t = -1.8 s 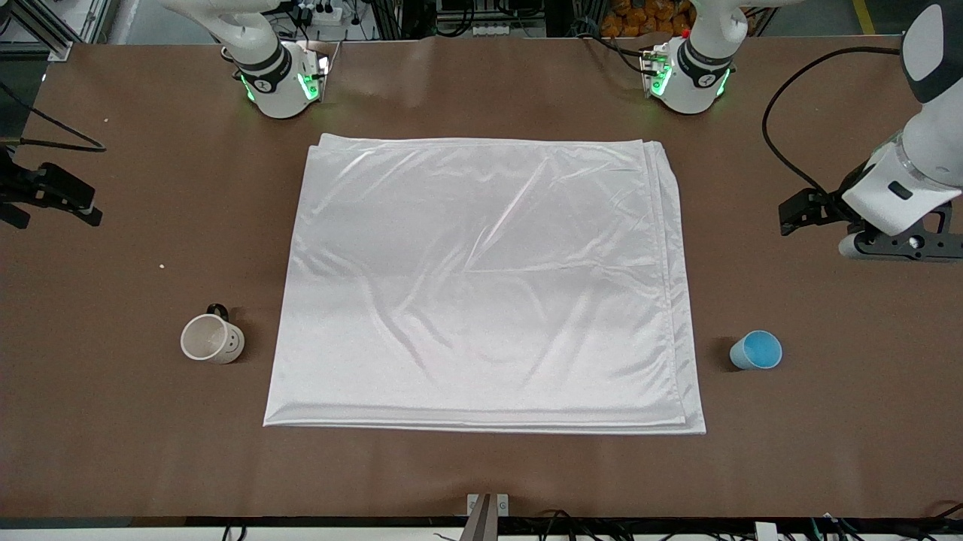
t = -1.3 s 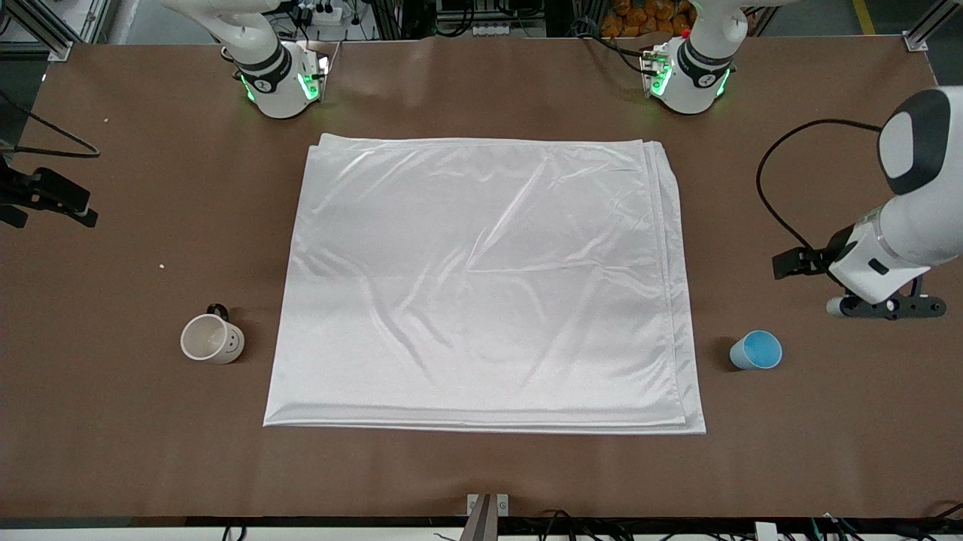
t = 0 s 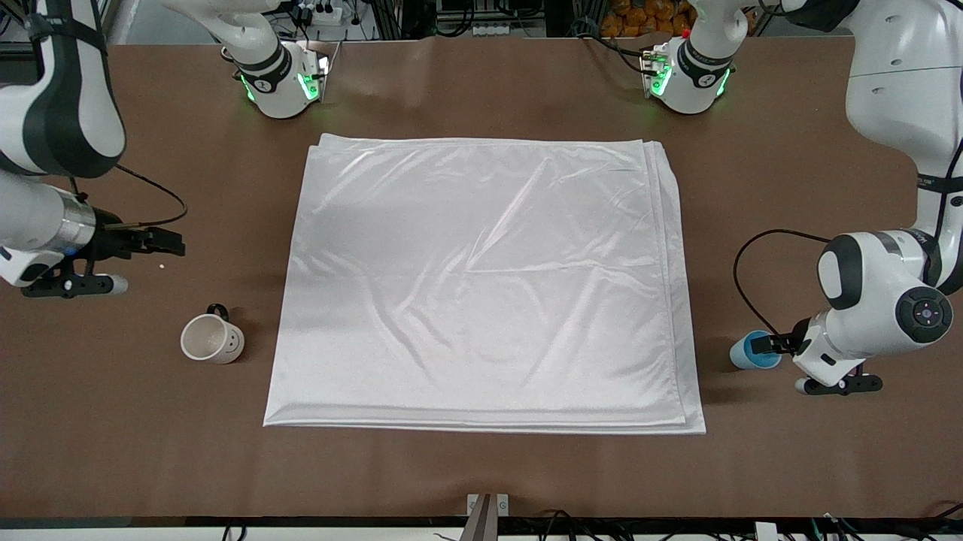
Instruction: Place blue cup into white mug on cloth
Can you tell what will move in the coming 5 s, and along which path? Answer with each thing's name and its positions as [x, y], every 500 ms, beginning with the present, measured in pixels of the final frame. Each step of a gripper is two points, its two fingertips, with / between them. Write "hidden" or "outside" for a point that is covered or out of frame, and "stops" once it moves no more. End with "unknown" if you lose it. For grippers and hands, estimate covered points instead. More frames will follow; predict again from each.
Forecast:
white mug: [212, 337] [212, 337] [212, 337] [212, 337] [213, 340] [214, 342] [236, 343] [316, 329] [411, 305] [472, 286] [511, 273]
blue cup: [755, 352] [757, 352] [758, 353] [762, 354] [770, 359] [778, 364] [754, 369] [701, 368] [641, 359] [598, 345] [567, 332]
robot's left gripper: [756, 350]/[799, 347] [762, 351]/[791, 348] [776, 352]/[777, 352] [777, 352]/[779, 352] [780, 353]/[781, 353] [796, 363]/[797, 363] [774, 367]/[776, 367] [724, 365]/[725, 365] [652, 351]/[653, 350] [600, 332]/[602, 331] [580, 323]/[582, 323]
robot's right gripper: [131, 253]/[180, 250] [165, 275]/[210, 273] [179, 298]/[221, 295] [190, 312]/[227, 309] [195, 317]/[219, 314] [205, 318]/[213, 317] [219, 317]/[228, 316] [313, 303]/[322, 303] [412, 272]/[421, 272] [473, 257]/[481, 257] [501, 247]/[510, 247]

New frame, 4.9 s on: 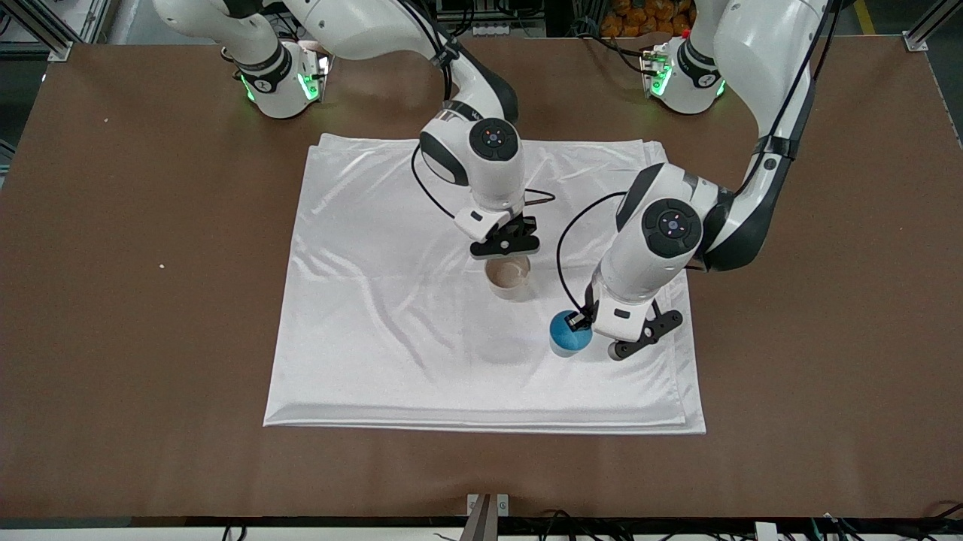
blue cup: [570, 334] [552, 324] [546, 310] [539, 293] [528, 275] [524, 267] stops
robot's left gripper: [583, 324]/[584, 323] [564, 315]/[565, 314] [559, 306]/[560, 305] [552, 277]/[553, 276] [543, 263]/[545, 262] [538, 258]/[540, 258] [533, 257]/[537, 255] [524, 270]/[556, 257] [621, 319]/[664, 304] [727, 329]/[772, 321] [733, 283]/[781, 277]
robot's right gripper: [499, 248]/[507, 247] [510, 246]/[518, 245] [507, 249]/[528, 246] [481, 235]/[526, 229] [432, 220]/[483, 210] [353, 218]/[409, 205] [238, 209]/[300, 199] [163, 211]/[226, 204] [106, 220]/[169, 218] [96, 240]/[159, 239] [91, 232]/[153, 229]

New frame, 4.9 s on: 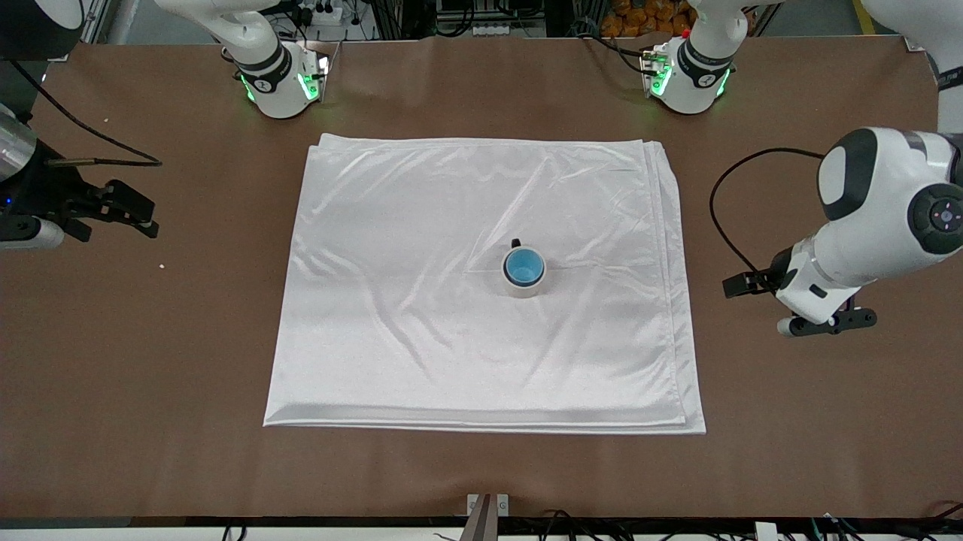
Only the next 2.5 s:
robot's left gripper: [727, 293]/[775, 287] [758, 255]/[811, 249] [786, 237]/[844, 229] [786, 221]/[846, 217] [795, 213]/[853, 208] [792, 212]/[851, 208]
robot's right gripper: [91, 235]/[153, 232] [88, 226]/[151, 219] [87, 220]/[150, 212] stops

